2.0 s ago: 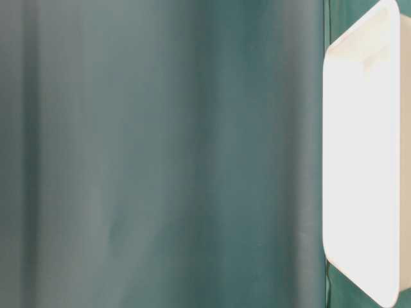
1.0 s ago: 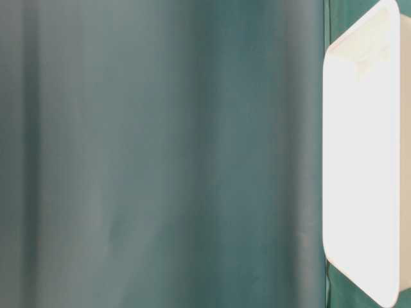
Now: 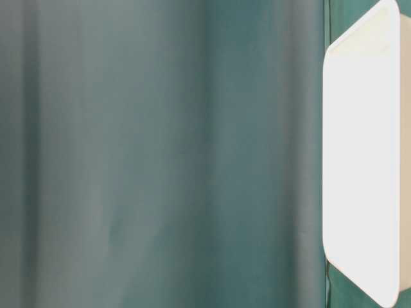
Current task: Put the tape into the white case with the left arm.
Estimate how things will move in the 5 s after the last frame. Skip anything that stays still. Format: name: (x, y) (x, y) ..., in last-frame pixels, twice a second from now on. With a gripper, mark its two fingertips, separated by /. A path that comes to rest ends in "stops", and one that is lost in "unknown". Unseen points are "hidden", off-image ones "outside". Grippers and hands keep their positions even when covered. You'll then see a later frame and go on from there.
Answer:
robot's left gripper: outside outside outside outside outside (308, 300)/outside (345, 207)/(395, 260) outside outside outside outside

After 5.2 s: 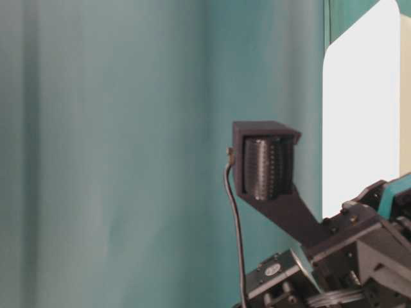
blue tape roll: hidden hidden hidden (390, 187) (378, 201) (362, 217) (359, 230) (386, 232) stops
robot's left gripper: outside outside outside (379, 174)/(390, 176) (336, 205)/(342, 203) (336, 227)/(341, 224) (337, 228)/(344, 225) (332, 231)/(353, 223) (311, 231)/(329, 226) (282, 275)/(296, 284) (276, 297)/outside

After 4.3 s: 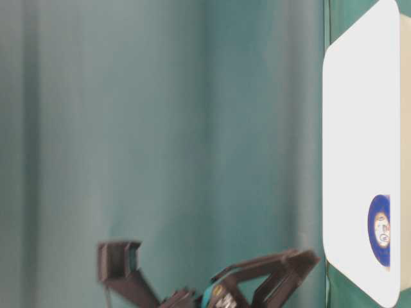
robot's left gripper: (293, 251)/(309, 253) (276, 296)/outside (278, 299)/outside outside outside outside outside outside outside outside outside

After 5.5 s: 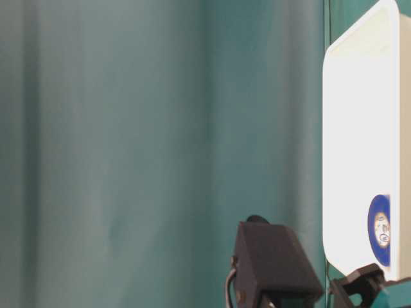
yellow tape roll: hidden hidden (410, 286) (383, 261) (335, 231) (329, 222) (350, 223) (359, 224) stops
robot's left gripper: outside outside outside (374, 238)/(387, 249) (317, 220)/(323, 220) (309, 223)/(314, 220) (312, 224)/(324, 217) (307, 232)/(323, 223) (274, 282)/(289, 285) outside outside

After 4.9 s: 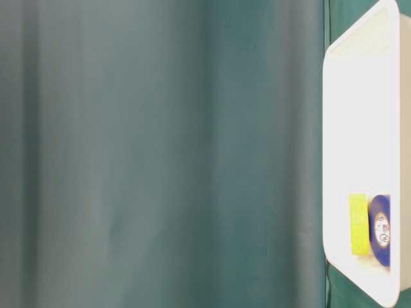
robot's left gripper: outside outside outside outside outside (330, 212)/(359, 237) (369, 114)/(410, 113) (405, 56)/outside outside outside outside

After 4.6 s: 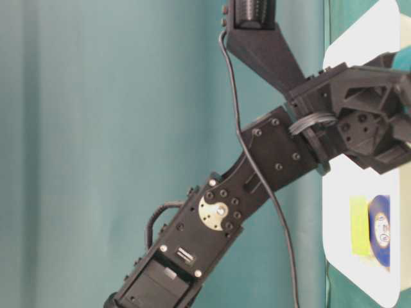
black tape roll: hidden hidden hidden (365, 93) (341, 134) (330, 155) (334, 156) (355, 152) (367, 149) stops
robot's left gripper: outside outside outside (363, 78)/(373, 75) (339, 125)/(345, 120) (328, 143)/(333, 139) (325, 147)/(332, 140) (322, 160)/(338, 145) (271, 225)/(281, 219) (270, 295)/(282, 303) outside

